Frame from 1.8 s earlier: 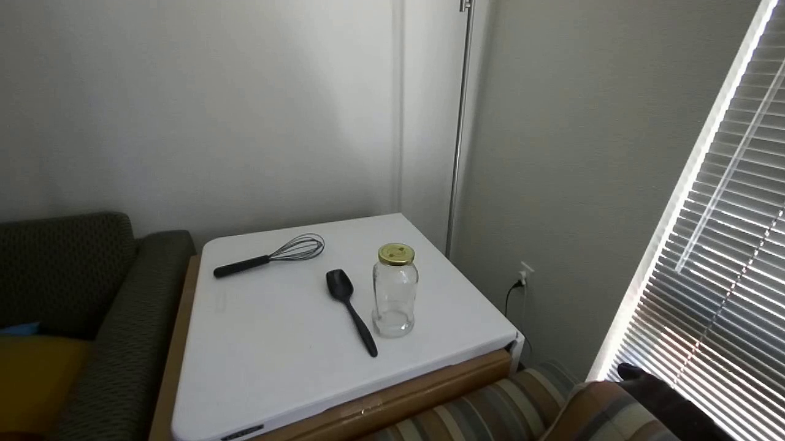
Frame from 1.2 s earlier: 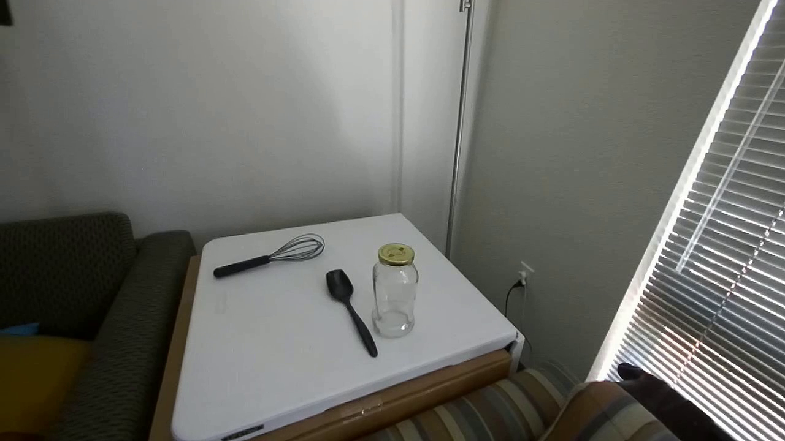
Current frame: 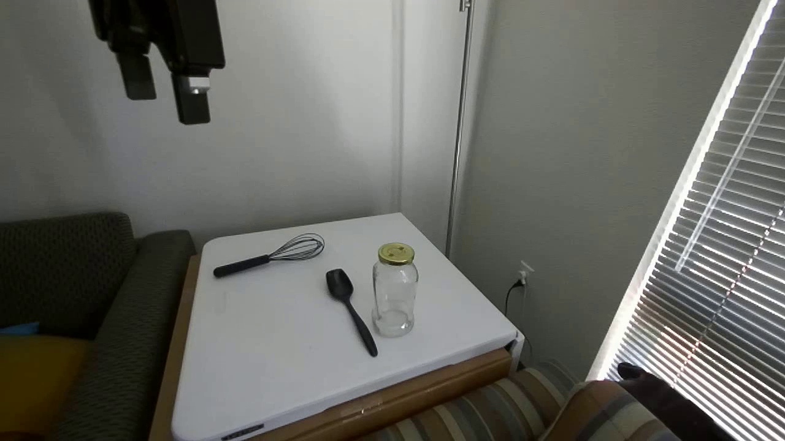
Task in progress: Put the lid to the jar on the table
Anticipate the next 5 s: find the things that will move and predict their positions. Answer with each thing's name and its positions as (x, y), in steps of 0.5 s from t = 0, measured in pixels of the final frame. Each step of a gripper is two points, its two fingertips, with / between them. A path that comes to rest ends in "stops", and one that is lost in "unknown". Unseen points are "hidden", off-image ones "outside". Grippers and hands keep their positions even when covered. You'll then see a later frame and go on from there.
gripper: (200, 120)/(148, 100) (295, 162)/(242, 140) (291, 159)/(239, 136) (330, 191)/(271, 171) (384, 212)/(330, 199) (416, 214)/(367, 205) (422, 240)/(380, 226) (420, 245)/(379, 231) (414, 244)/(374, 230) (420, 248)/(379, 236) (417, 261)/(376, 248)

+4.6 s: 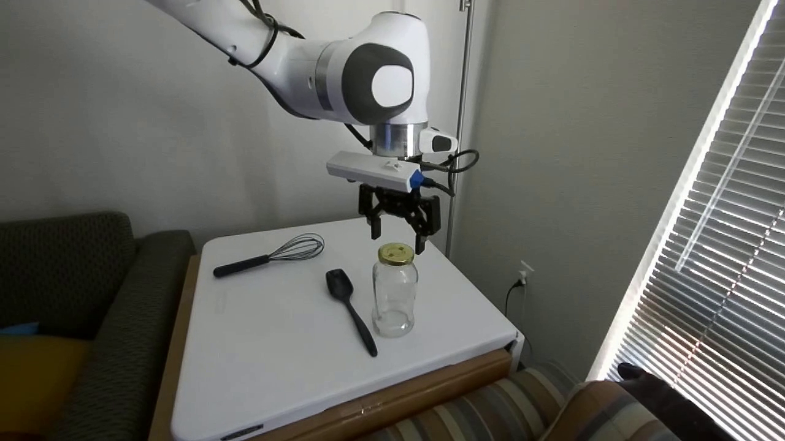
gold jar lid: (396, 254) (396, 254) (396, 254) (396, 254) (396, 253) (394, 251) (396, 246) (365, 245) (322, 246) (280, 247) (278, 262)
gripper: (419, 251)/(378, 239) (415, 263)/(375, 250) (409, 267)/(369, 253) (409, 266)/(369, 253) (410, 266)/(370, 253) (407, 265)/(376, 255) (408, 261)/(377, 252) (405, 238)/(374, 233) (354, 223)/(323, 220) (298, 253)/(266, 251) (280, 281)/(250, 279)

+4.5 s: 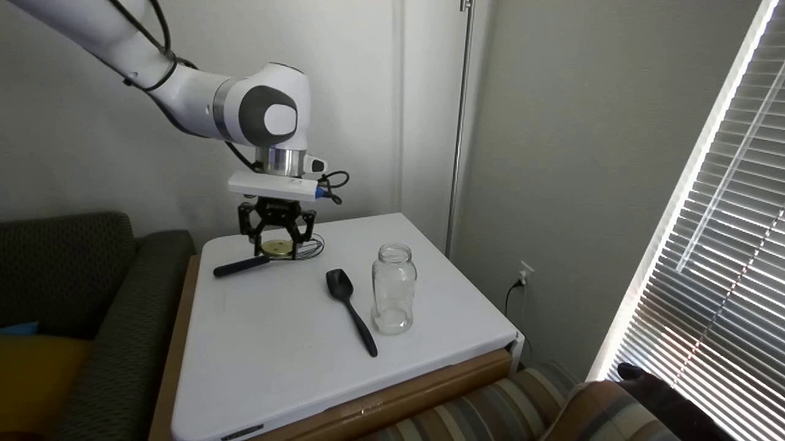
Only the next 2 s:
gold jar lid: (277, 247) (278, 263) (278, 278) (278, 293) (278, 293)
gripper: (295, 256)/(262, 254) (281, 283)/(251, 280) (288, 298)/(262, 294) (289, 299)/(260, 293) (299, 292)/(265, 284)

